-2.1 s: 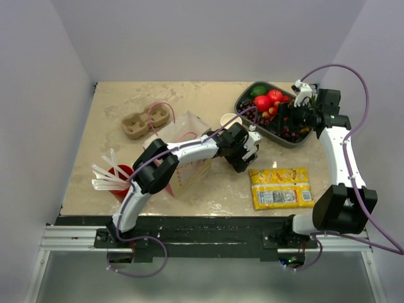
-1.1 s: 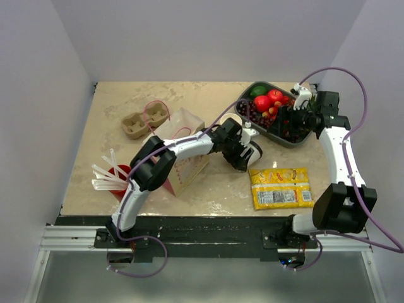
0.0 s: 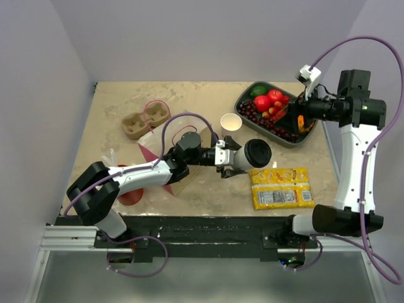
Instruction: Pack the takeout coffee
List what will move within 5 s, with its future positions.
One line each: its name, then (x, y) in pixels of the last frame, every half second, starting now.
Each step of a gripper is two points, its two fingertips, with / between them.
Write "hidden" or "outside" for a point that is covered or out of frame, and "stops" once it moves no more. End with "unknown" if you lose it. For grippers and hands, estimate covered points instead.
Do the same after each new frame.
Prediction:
white coffee cup with black lid: (251, 155) (251, 153) (253, 151) (254, 154) (254, 154) (253, 154) (253, 154) (254, 150) (257, 138) (259, 128) (257, 121)
robot's left gripper: (248, 151)/(248, 171) (247, 147)/(248, 167) (248, 145)/(249, 166) (248, 147)/(248, 168) (248, 147)/(248, 167) (248, 147)/(248, 167) (247, 147)/(247, 167) (247, 143)/(247, 169) (245, 134)/(251, 159) (237, 134)/(246, 156) (245, 99)/(257, 126)
robot's right gripper: (274, 124)/(286, 111) (270, 139)/(279, 126) (267, 146)/(275, 124) (260, 163)/(262, 134) (259, 167)/(259, 138) (259, 166)/(260, 138) (259, 164)/(260, 140) (259, 159)/(261, 137) (261, 143)/(266, 123) (265, 134)/(272, 113) (262, 127)/(271, 108)

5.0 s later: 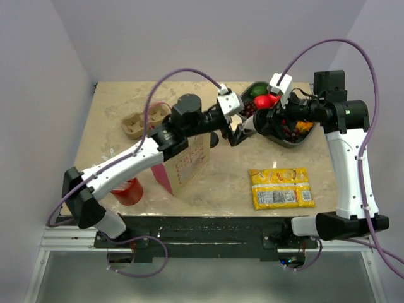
white coffee cup with black lid: (258, 122) (237, 100) (224, 88) (224, 97) (225, 106) (231, 127) (227, 135) (212, 148) hidden hidden hidden
paper bag with pink handles: (177, 153) (177, 153) (179, 153) (185, 153) (192, 153) (200, 151) (200, 150) (205, 156) (204, 158) (204, 156) (203, 155)
black plastic lid: (211, 139) (211, 139) (208, 137) (201, 131) (194, 124) (192, 123) (192, 123) hidden (192, 123) stops
robot's left gripper: (245, 105)/(256, 131) (154, 47)/(178, 70) (140, 91)/(158, 103) (158, 110)/(160, 113) (184, 116)/(184, 117) (198, 115)/(198, 115) (202, 116)/(203, 116) (202, 126)/(202, 126) (201, 132)/(201, 132) (202, 137)/(202, 137) (201, 138)/(201, 139)
robot's right gripper: (262, 128)/(272, 110) (241, 104)/(252, 86) (226, 84)/(238, 66) (224, 96)/(234, 77) (229, 109)/(238, 89) (242, 132)/(250, 109) (233, 142)/(237, 119) (216, 153)/(214, 129) (224, 170)/(217, 148) (216, 163)/(212, 141) (213, 161)/(207, 140)

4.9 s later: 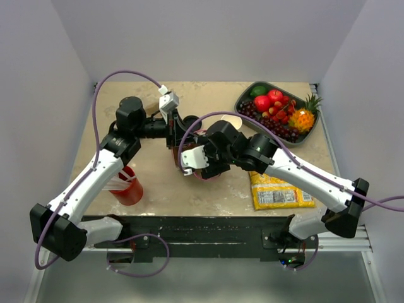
paper bag with pink handles: (203, 155) (203, 155) (202, 156) (199, 159) (199, 162) (199, 157) (195, 156) (193, 153) (190, 152) (189, 153) (188, 155)
robot's left gripper: (201, 138)/(201, 138) (199, 137)/(199, 137) (197, 138)/(197, 138) (195, 137)/(195, 137) (196, 135)/(196, 135) (196, 133)/(196, 133) (193, 132)/(193, 132) (192, 134)/(192, 134) (191, 132)/(191, 132) (191, 128)/(191, 128) (191, 124)/(190, 124)
robot's right gripper: (212, 161)/(207, 140) (211, 160)/(207, 139) (214, 162)/(210, 141) (219, 169)/(212, 150) (216, 165)/(209, 147) (211, 159)/(204, 140) (212, 155)/(206, 137) (210, 152)/(203, 135) (207, 154)/(199, 137) (205, 153)/(197, 136) (203, 154)/(195, 137)

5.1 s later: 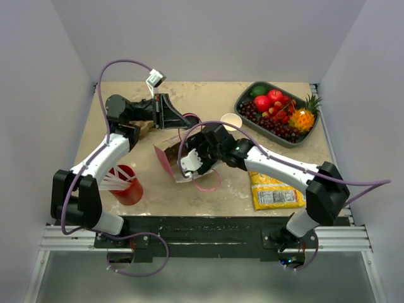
paper bag with pink handles: (188, 155) (186, 153) (185, 152) (184, 147) (180, 143) (183, 150) (184, 152) (182, 149) (181, 148) stops
robot's left gripper: (191, 124)/(191, 124) (191, 121)/(190, 121) (187, 115)/(187, 115) (188, 113)/(188, 113) (189, 112)/(189, 112) (195, 119)/(195, 119) (192, 115)/(191, 114) (176, 99)/(175, 97) (175, 97)/(174, 96) (175, 96)/(173, 95) (175, 94)/(174, 92)
robot's right gripper: (201, 155)/(192, 138) (198, 153)/(189, 137) (198, 153)/(188, 137) (196, 150)/(188, 134) (190, 144)/(182, 128) (195, 153)/(187, 136) (199, 168)/(188, 152) (193, 161)/(184, 144) (193, 157)/(185, 140) (193, 154)/(185, 135) (190, 152)/(183, 130)

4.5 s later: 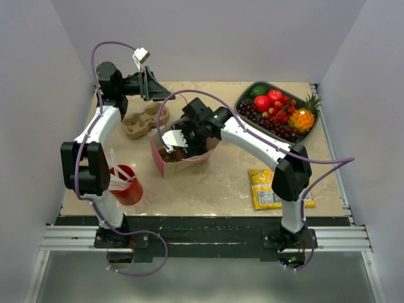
paper bag with pink handles: (182, 146) (182, 145) (181, 144) (180, 141) stops
white wrapped straw: (118, 173) (118, 173) (118, 173) (118, 173) (118, 173) (118, 173) hidden hidden (128, 160) (134, 125) (144, 110)
robot's left gripper: (175, 97)/(173, 95) (175, 94)/(174, 92) (175, 89)/(174, 89) (172, 69)/(171, 71) (141, 40)/(151, 46) (101, 106)/(119, 126) (138, 160)/(145, 176) (139, 177)/(140, 180) (137, 148)/(137, 148) (142, 114)/(142, 114) (139, 86)/(139, 87)
robot's right gripper: (193, 154)/(185, 136) (190, 152)/(183, 130) (187, 146)/(180, 122) (180, 132)/(176, 105) (174, 107)/(179, 78) (203, 66)/(225, 44) (206, 80)/(229, 60) (209, 87)/(231, 67) (205, 87)/(225, 66) (203, 86)/(224, 65) (210, 82)/(232, 64)

